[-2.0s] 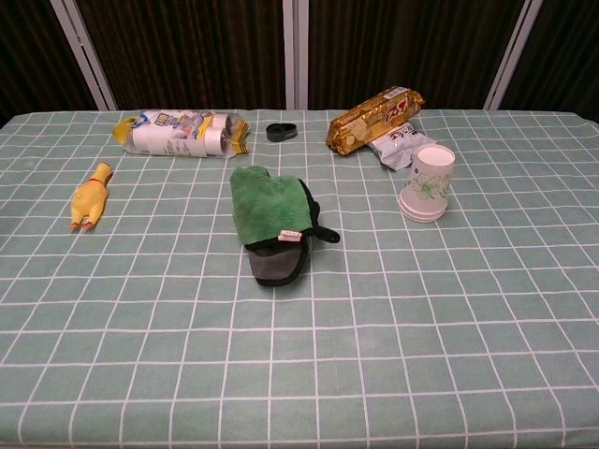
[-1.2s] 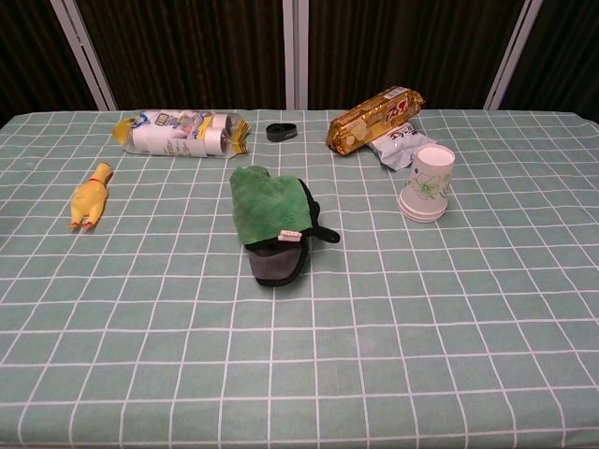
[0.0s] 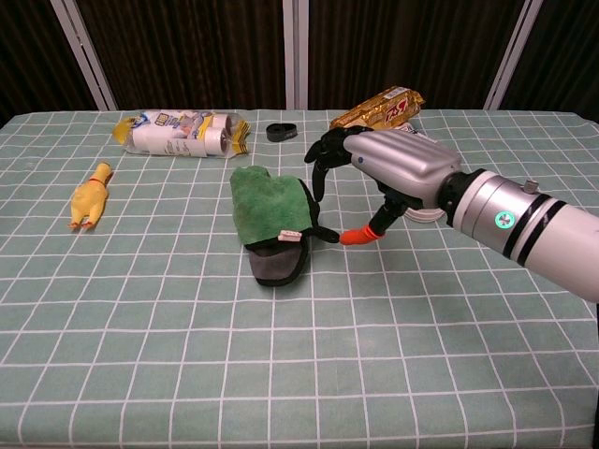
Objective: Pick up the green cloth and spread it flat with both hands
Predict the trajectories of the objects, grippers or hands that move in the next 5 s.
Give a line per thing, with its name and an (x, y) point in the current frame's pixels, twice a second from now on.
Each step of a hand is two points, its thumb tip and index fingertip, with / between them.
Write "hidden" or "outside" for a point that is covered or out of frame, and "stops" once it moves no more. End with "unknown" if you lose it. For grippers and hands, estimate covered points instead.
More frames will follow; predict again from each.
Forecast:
green cloth with black trim: (276, 223) (276, 223) (275, 224) (258, 216) (254, 216) (251, 216) (250, 219) (247, 222) (251, 222) (256, 206) (283, 150)
right robot hand: (342, 239)/(317, 200) (312, 233)/(294, 198) (311, 239)/(292, 206) (289, 224)/(269, 181) (289, 229)/(283, 204) (277, 218)/(279, 203) (269, 208)/(268, 195) (263, 210)/(260, 199) (265, 206)/(261, 198) (263, 184)/(258, 176) (264, 86)/(255, 72)

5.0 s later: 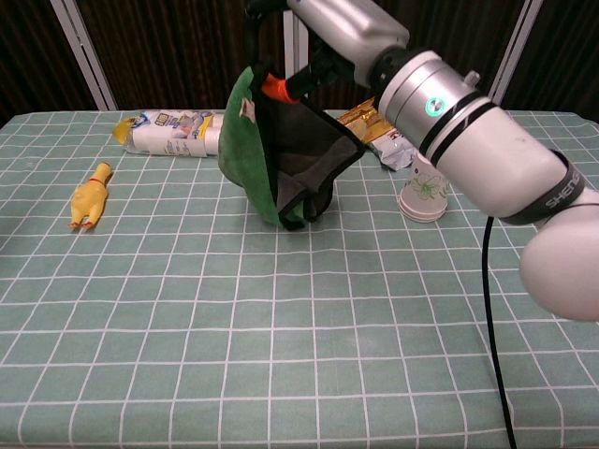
green cloth with black trim: (283, 150) (267, 117) (236, 119) (197, 120) (194, 121) (184, 125) (170, 118) (168, 113) (174, 109) (198, 102) (210, 95)
left robot hand: outside outside (81, 147)/(94, 120) (114, 138)/(125, 123) (151, 149)/(150, 133) (165, 148)/(160, 135) (132, 180)/(134, 162) (116, 191)/(122, 173) (95, 174)/(105, 156) (66, 122)/(75, 105) (59, 78)/(67, 63)

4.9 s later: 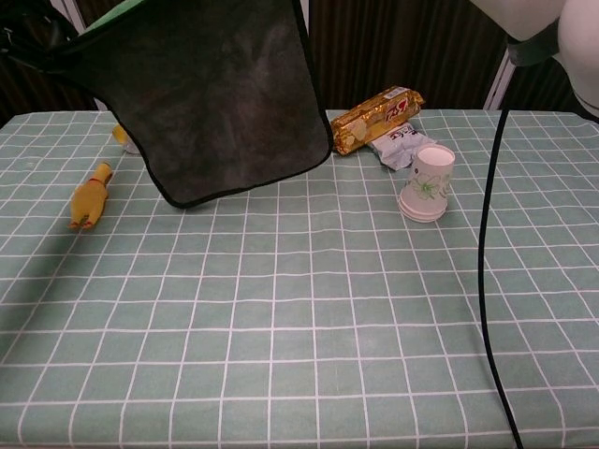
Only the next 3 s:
green cloth with black trim: (208, 86) (218, 129) (225, 192) (227, 221) (227, 244) (225, 263) (238, 274)
left robot hand: (56, 67)/(66, 53) (70, 119)/(74, 104) (84, 198)/(82, 184) (112, 260)/(144, 214) (133, 277)/(173, 209) (105, 268)/(162, 191) (91, 261)/(150, 182)
right robot hand: outside (310, 78)/(312, 65) (321, 141)/(323, 128) (329, 203)/(327, 194) (334, 243)/(331, 237) (342, 281)/(331, 261) (355, 343)/(314, 263)

